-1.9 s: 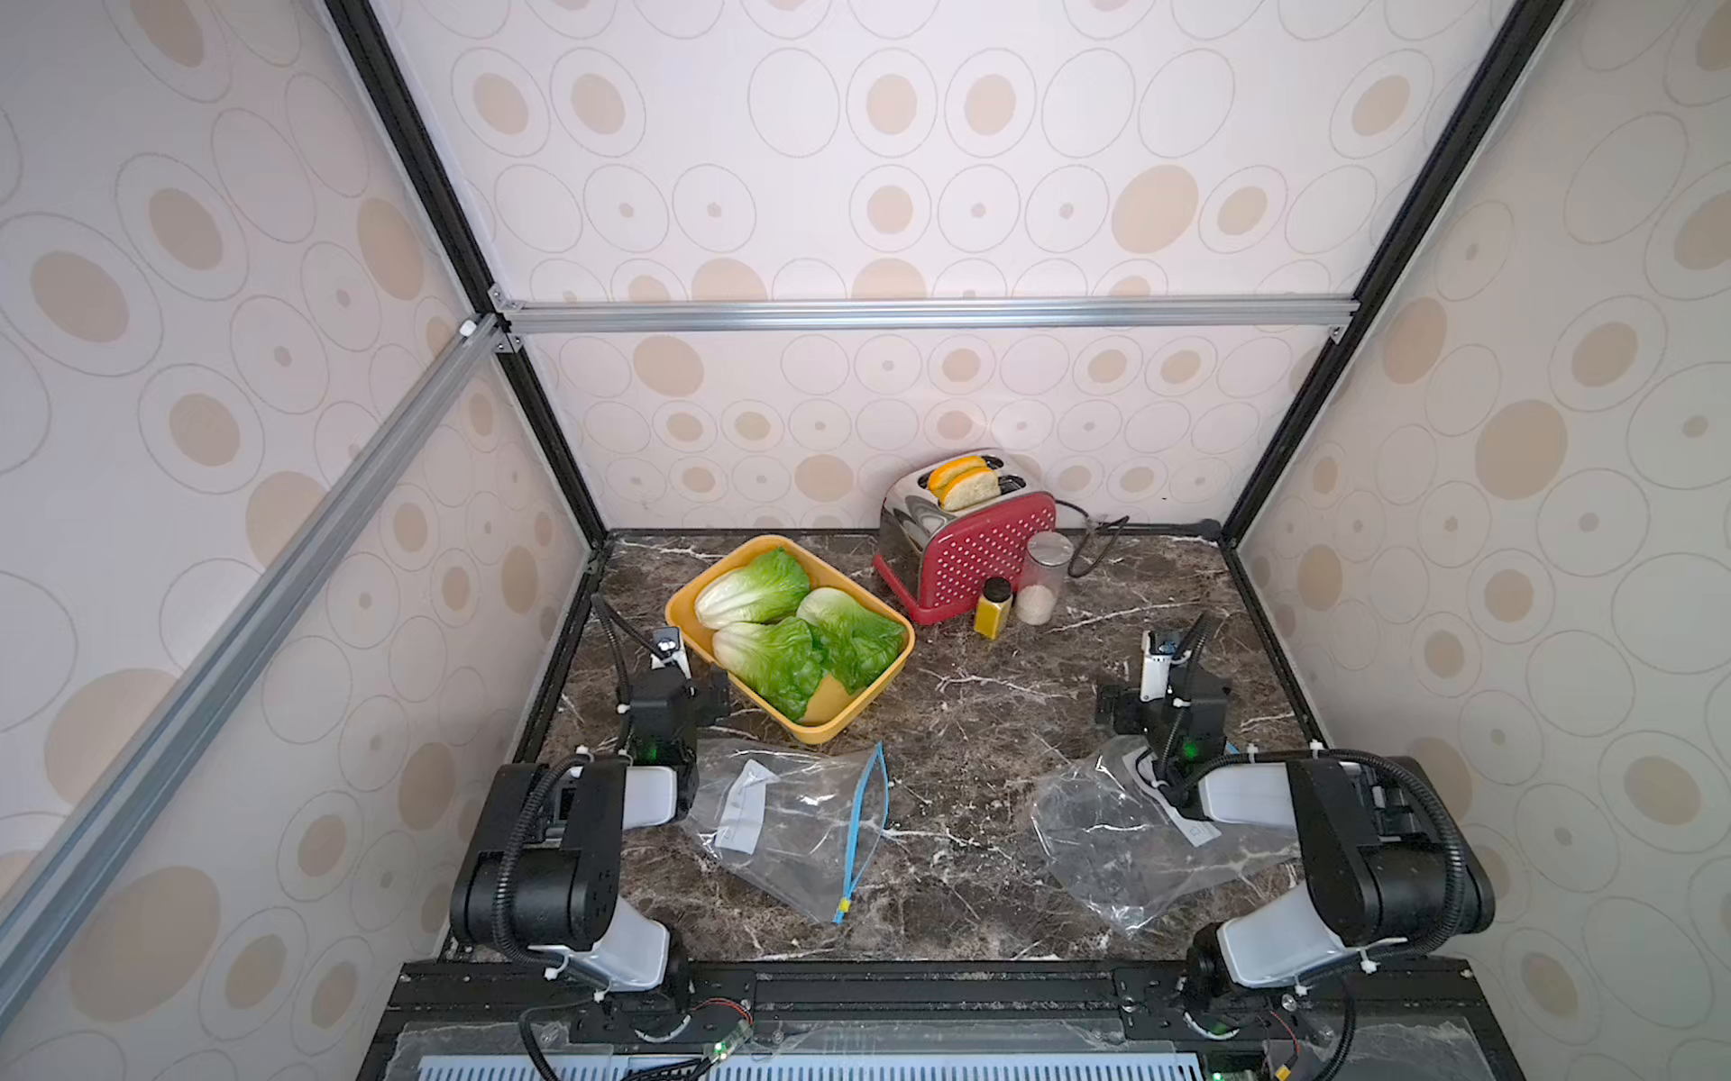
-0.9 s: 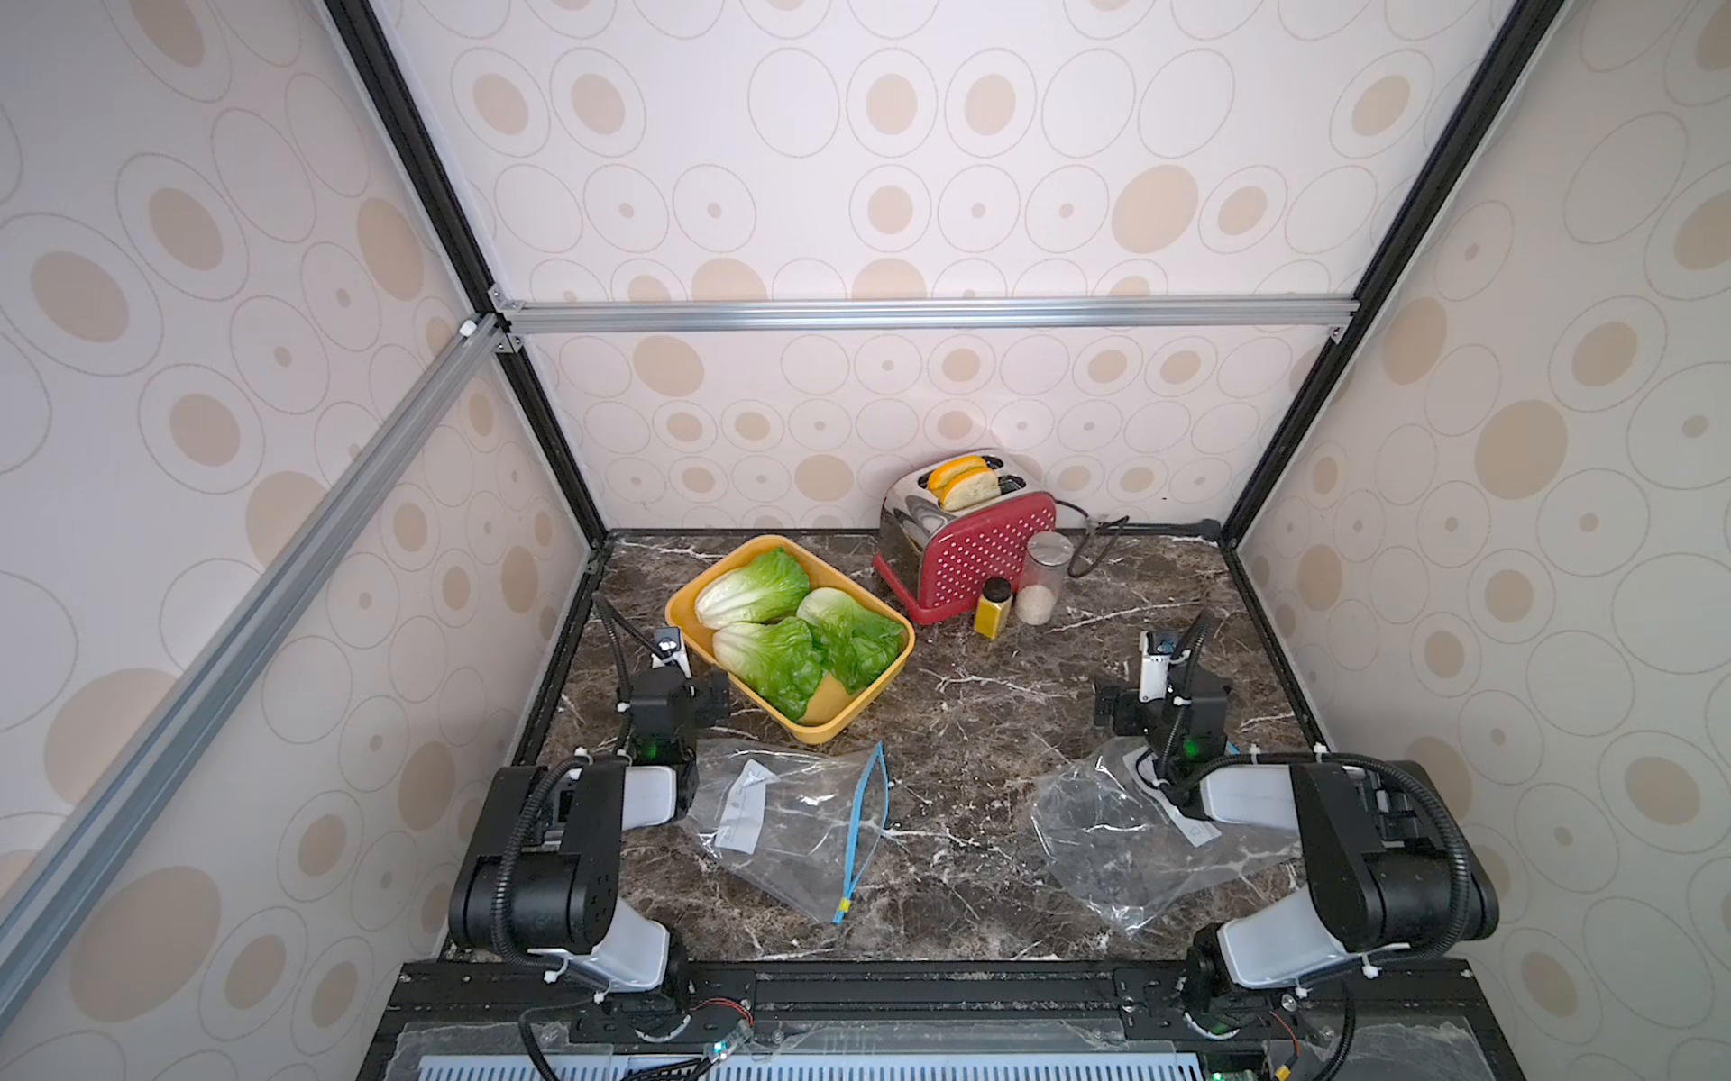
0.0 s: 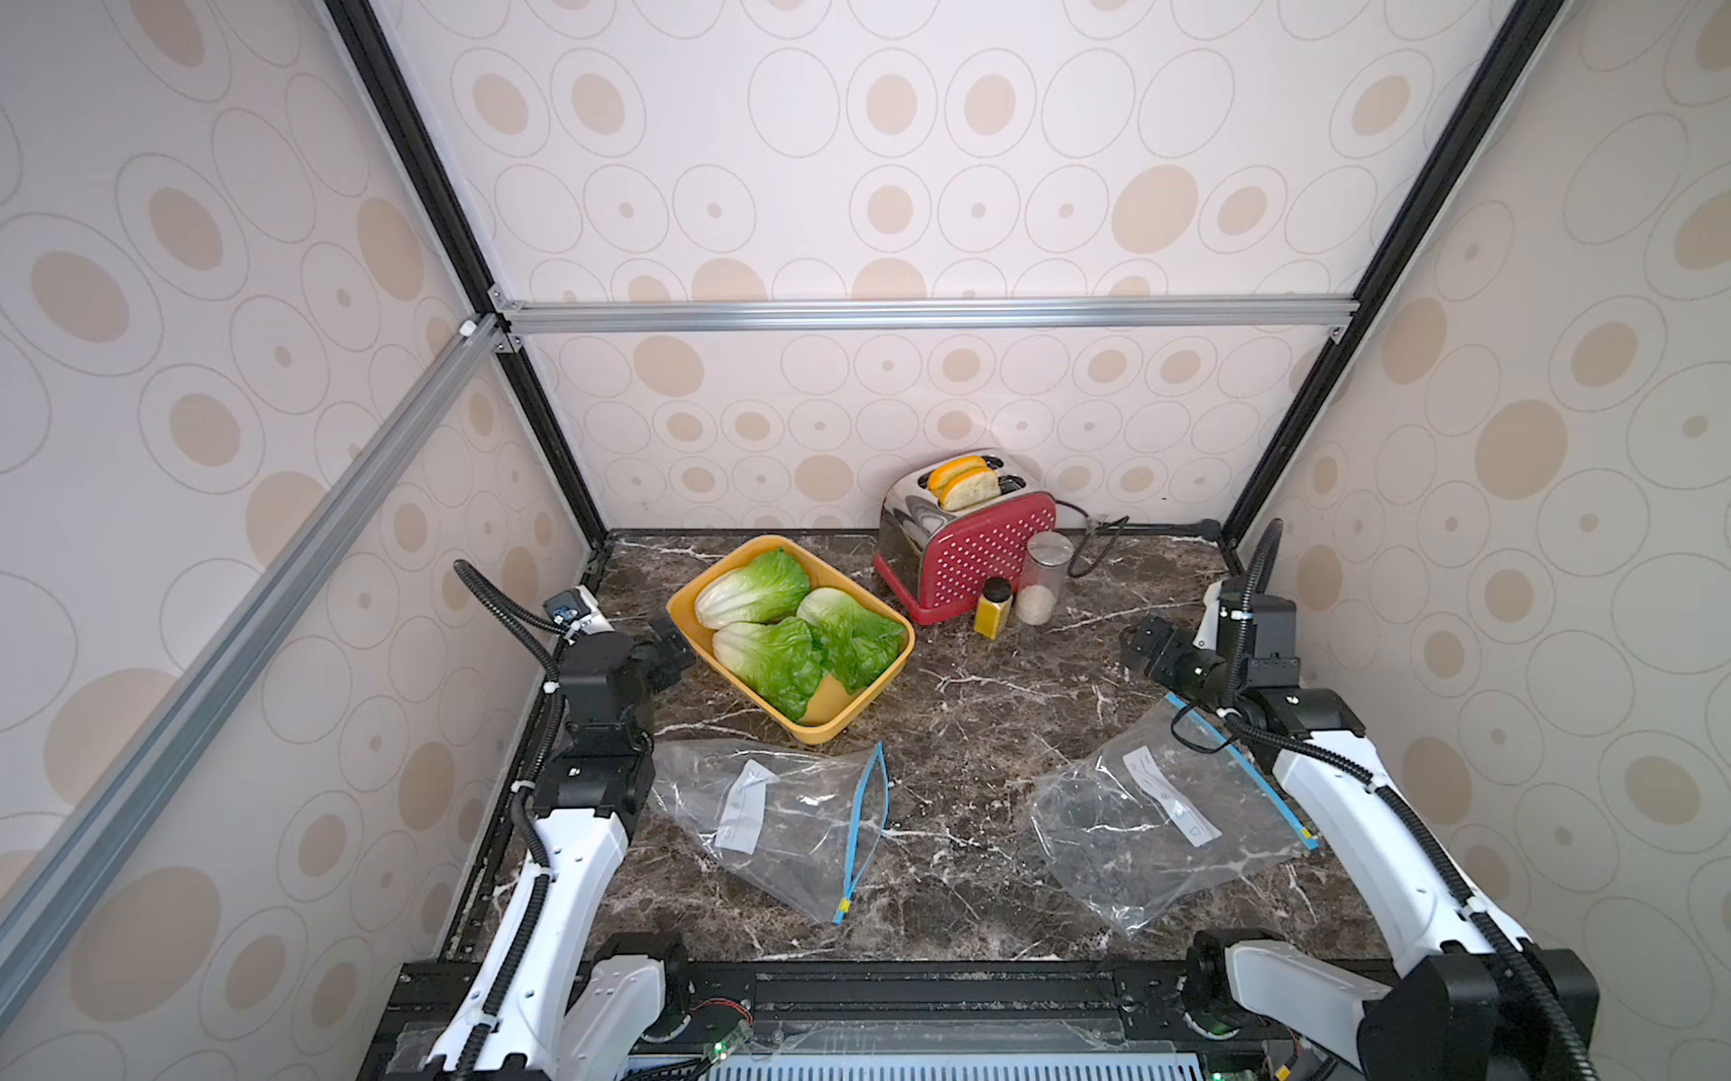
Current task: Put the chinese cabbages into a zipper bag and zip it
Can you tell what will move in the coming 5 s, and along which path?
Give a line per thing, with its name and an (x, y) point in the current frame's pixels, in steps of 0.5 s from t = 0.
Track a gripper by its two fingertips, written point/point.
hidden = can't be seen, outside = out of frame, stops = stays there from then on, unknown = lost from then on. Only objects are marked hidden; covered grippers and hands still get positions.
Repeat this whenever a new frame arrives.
yellow tray: (790, 638) (790, 638) (790, 638) (784, 648) (829, 666) (854, 673) stops
chinese cabbage: (755, 589) (755, 589) (755, 589) (744, 603) (773, 639) (790, 654) stops
chinese cabbage: (774, 662) (774, 662) (774, 662) (780, 668) (834, 690) (863, 700) stops
chinese cabbage: (852, 635) (852, 635) (850, 635) (843, 635) (881, 640) (904, 643) stops
clear zipper bag with blue zip: (782, 819) (782, 819) (782, 819) (782, 819) (780, 824) (779, 827) (777, 827) (774, 827) (760, 821) (748, 812) (744, 800)
robot's left gripper: (593, 649)/(662, 613) (665, 697)/(730, 666) (694, 712)/(759, 684) (693, 715)/(757, 687) (690, 722)/(755, 694) (700, 737)/(768, 718) (796, 769)/(859, 783) (827, 803)/(870, 825) (826, 808)/(835, 811) (803, 783)/(804, 783) (773, 745)/(775, 745)
robot's right gripper: (1122, 635)/(1182, 668) (958, 669)/(1020, 689) (849, 678)/(896, 693) (871, 682)/(888, 687) (942, 670)/(950, 672) (964, 660)/(989, 661) (976, 697)/(1017, 701) (969, 726)/(1012, 734) (963, 721)/(1004, 729) (920, 729)/(963, 738) (814, 742)/(859, 752)

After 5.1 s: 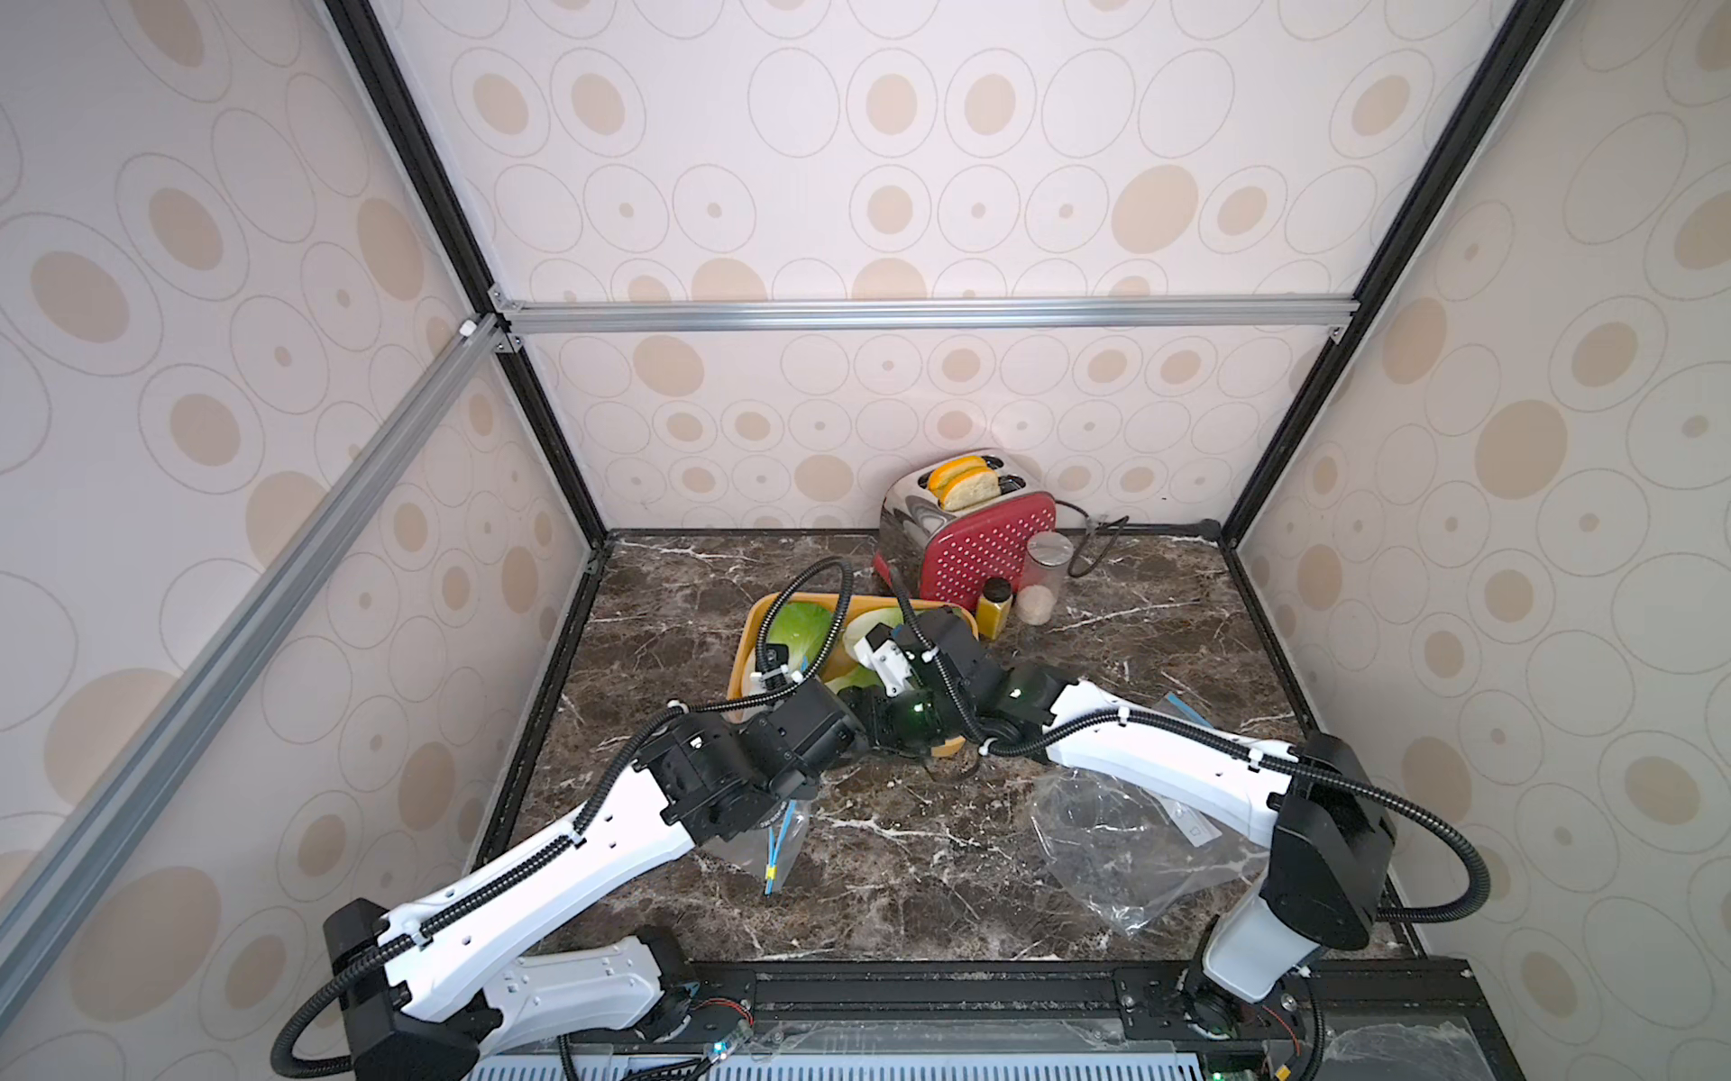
chinese cabbage: (865, 700) (865, 700) (865, 700) (865, 700) (865, 700) (865, 700) (865, 700) (863, 700) (865, 696) (875, 682) (904, 643)
clear zipper bag with blue zip: (744, 797) (757, 784) (762, 761) (751, 741) (738, 746) (729, 751) (736, 754) (752, 756) (754, 758) (744, 757) (754, 745)
robot's left gripper: (774, 745)/(775, 745) (789, 730)/(790, 730) (750, 697)/(752, 697) (725, 689)/(726, 689) (711, 694)/(712, 694) (713, 701)/(715, 701) (771, 704)/(772, 704) (797, 705)/(798, 705) (791, 703)/(792, 703) (775, 709)/(776, 709) (774, 695)/(775, 695)
robot's right gripper: (808, 737)/(852, 747) (817, 724)/(861, 735) (849, 751)/(868, 753) (822, 727)/(840, 729) (803, 702)/(840, 703) (895, 662)/(941, 670) (886, 683)/(931, 693) (860, 680)/(899, 686) (855, 692)/(871, 695) (869, 675)/(872, 676) (939, 623)/(943, 624)

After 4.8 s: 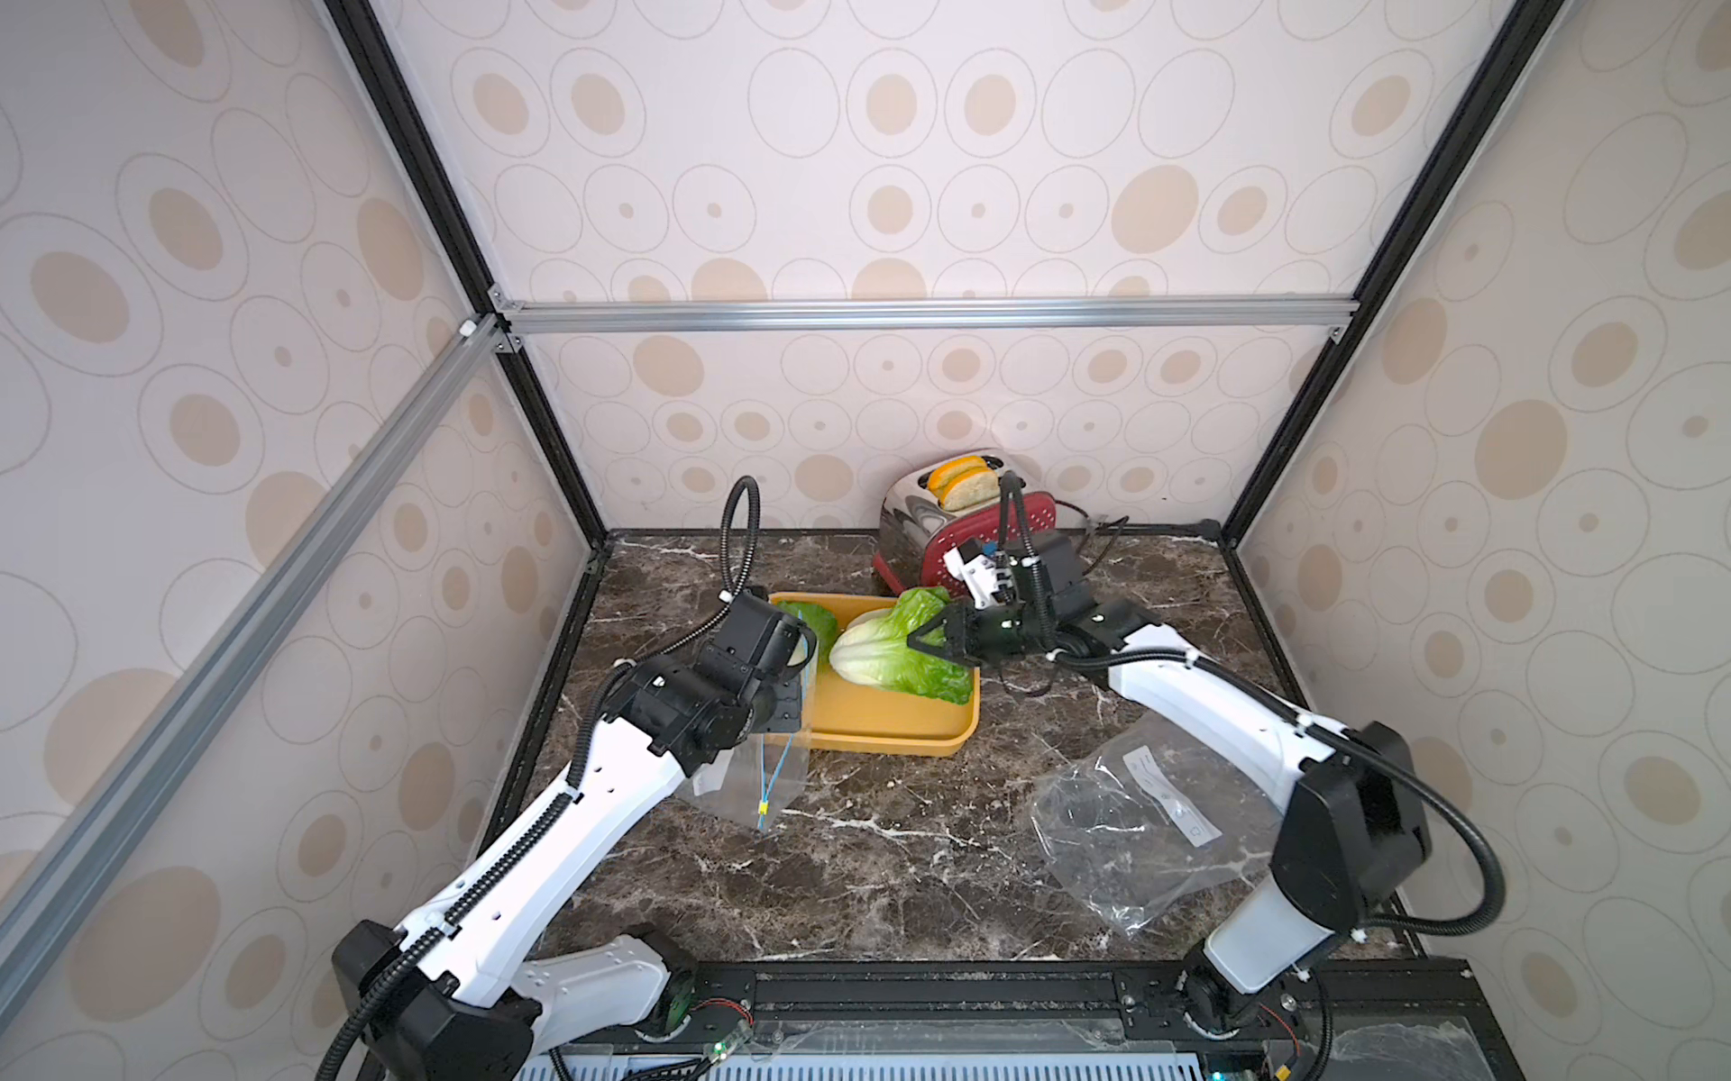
chinese cabbage: (903, 649) (905, 634) (907, 642) (908, 660) (899, 660) (888, 672) (872, 658) (851, 669) (828, 680) (815, 684) (814, 684)
clear zipper bag with blue zip: (744, 749) (769, 740) (776, 734) (776, 729) (781, 722) (787, 714) (797, 703) (803, 690) (806, 679) (809, 670) (811, 665)
robot's left gripper: (767, 693)/(768, 693) (811, 683)/(811, 683) (827, 687)/(828, 687) (802, 681)/(803, 681) (808, 667)/(809, 667) (817, 654)/(819, 654) (836, 642)/(837, 642) (842, 622)/(843, 622) (822, 608)/(823, 608) (813, 579)/(814, 579) (814, 581)/(815, 581)
robot's right gripper: (908, 642)/(912, 643) (926, 623)/(929, 625) (897, 609)/(901, 612) (905, 640)/(909, 642) (898, 655)/(902, 656) (889, 667)/(894, 668) (874, 642)/(878, 644) (838, 655)/(843, 658) (834, 652)/(856, 662) (923, 624)/(954, 635) (879, 635)/(914, 638)

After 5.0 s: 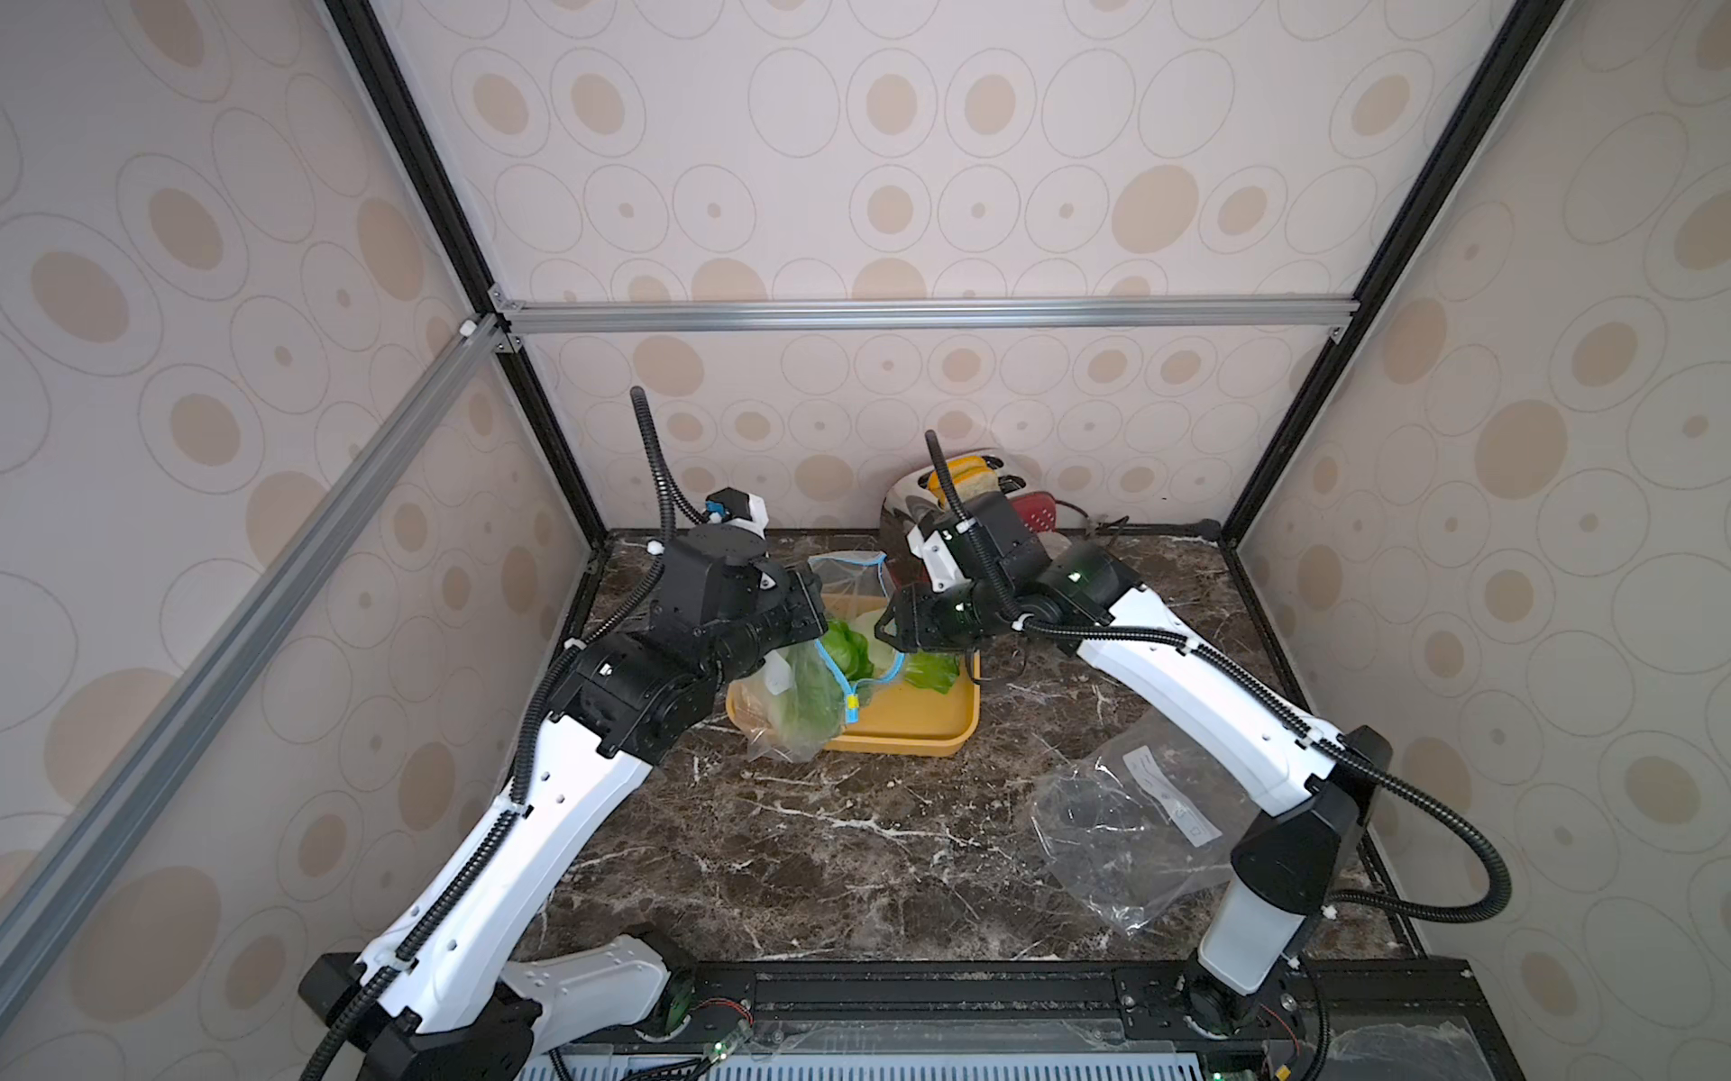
chinese cabbage: (814, 684) (812, 684) (810, 685) (800, 689) (782, 704) (731, 734) (710, 767) (717, 782) stops
clear zipper bag with blue zip: (811, 665) (810, 665) (807, 665) (796, 667) (775, 685) (725, 710) (712, 740) (725, 754) (729, 751) stops
robot's left gripper: (814, 581)/(815, 581) (809, 591)/(810, 591) (791, 605)/(792, 605) (792, 605)/(793, 605) (714, 631)/(715, 631) (652, 640)/(653, 640) (665, 687)/(666, 687) (690, 677)/(691, 677) (747, 657)/(749, 657) (774, 654)/(776, 654) (775, 655)/(776, 655)
robot's right gripper: (876, 633)/(911, 635) (884, 614)/(894, 611) (871, 602)/(897, 597) (863, 634)/(868, 632) (799, 663)/(801, 663) (723, 672)/(725, 672) (752, 715)/(755, 715) (794, 660)/(825, 659) (933, 624)/(971, 639) (922, 633)/(964, 645) (907, 634)/(946, 645)

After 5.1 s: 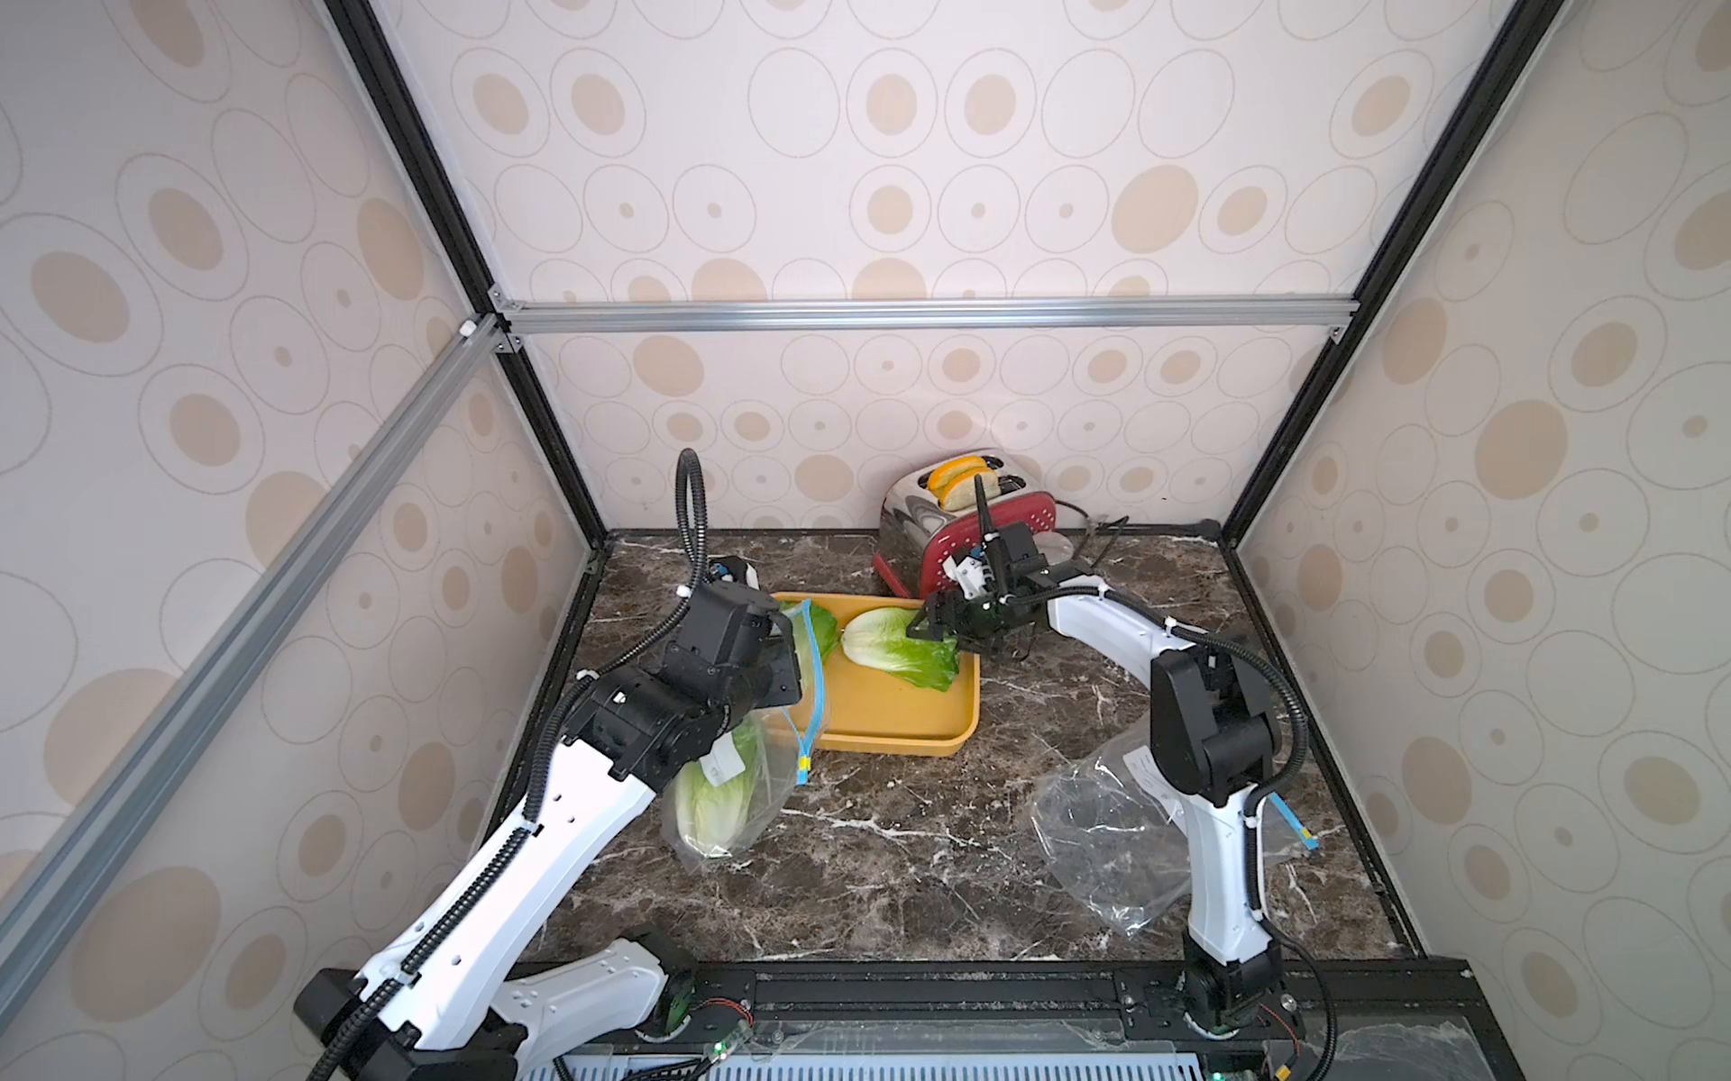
chinese cabbage: (719, 786) (719, 786) (717, 786) (721, 786) (747, 794) (762, 797) (763, 797) (778, 793) (804, 782) (773, 768) (795, 775)
chinese cabbage: (903, 643) (895, 643) (904, 629) (941, 616) (977, 638) (926, 676) (901, 685) (889, 689) (865, 692) (843, 689) (830, 685)
clear zipper bag with blue zip: (738, 751) (738, 751) (732, 751) (738, 751) (766, 759) (773, 762) (771, 762) (782, 758) (801, 744) (780, 733) (794, 736)
robot's left gripper: (774, 654)/(776, 654) (773, 654)/(775, 654) (769, 656)/(770, 656) (768, 663)/(769, 663) (832, 673)/(833, 673) (834, 667)/(835, 667) (803, 668)/(804, 668) (828, 650)/(830, 650) (829, 643)/(830, 643) (833, 653)/(835, 653) (817, 647)/(818, 647)
robot's right gripper: (905, 634)/(941, 645) (900, 634)/(913, 639) (907, 629)/(910, 630) (943, 605)/(946, 606) (994, 640)/(997, 640) (943, 675)/(947, 674) (899, 682)/(902, 681) (892, 683)/(895, 682) (859, 696)/(862, 695) (835, 677)/(840, 677) (811, 666)/(825, 669)

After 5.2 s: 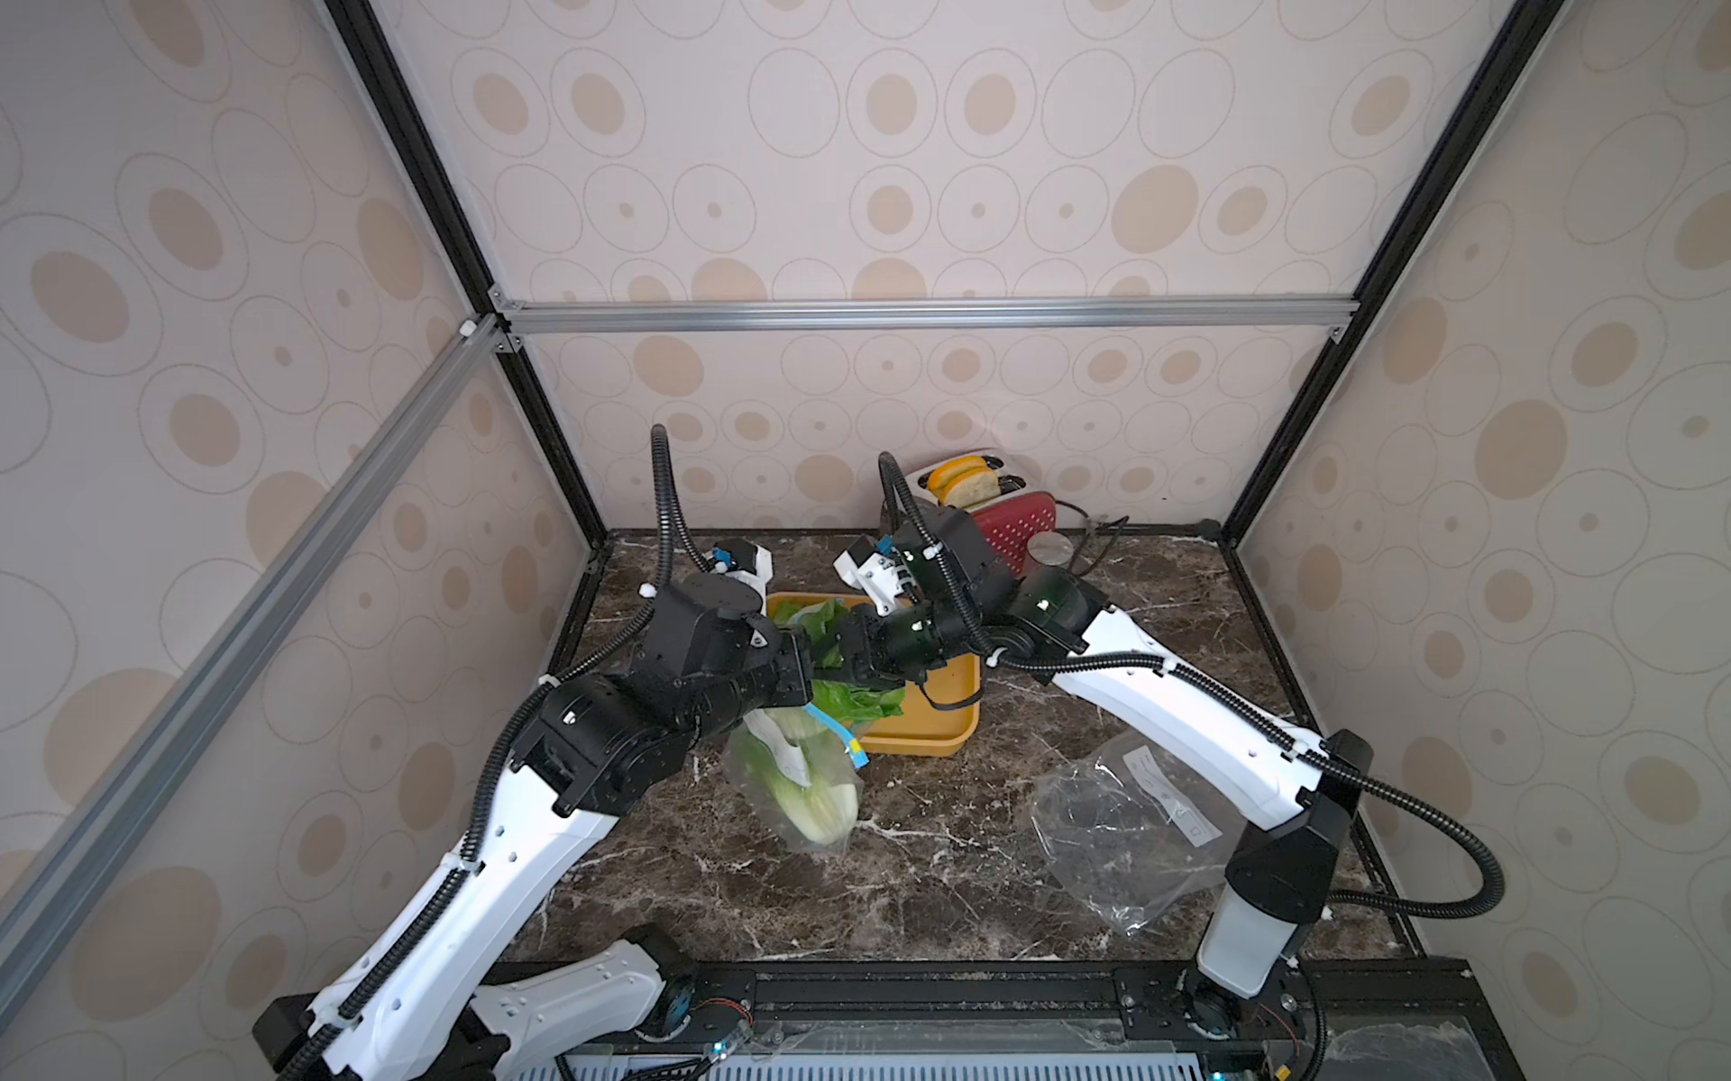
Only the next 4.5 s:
chinese cabbage: (806, 778) (783, 775) (781, 780) (791, 783) (777, 777) (752, 768) (811, 779) (902, 801) (972, 794) (990, 786)
chinese cabbage: (825, 684) (820, 682) (827, 684) (829, 681) (815, 679) (803, 682) (826, 677) (866, 681) (915, 682) (934, 686)
clear zipper bag with blue zip: (801, 738) (778, 736) (779, 740) (787, 742) (781, 734) (761, 727) (807, 733) (884, 740) (945, 738) (963, 731)
robot's left gripper: (808, 644)/(809, 644) (776, 635)/(777, 635) (787, 636)/(788, 636) (803, 636)/(805, 635) (813, 631)/(814, 630) (797, 624)/(798, 624) (782, 630)/(783, 630) (832, 643)/(833, 643) (902, 633)/(903, 633) (866, 617)/(904, 616)
robot's right gripper: (803, 671)/(821, 674) (823, 644)/(852, 650) (936, 686)/(971, 694) (864, 684)/(897, 689) (846, 673)/(883, 674) (831, 677)/(857, 679) (868, 671)/(873, 670) (897, 671)/(899, 671) (978, 677)/(980, 677) (984, 666)/(986, 667)

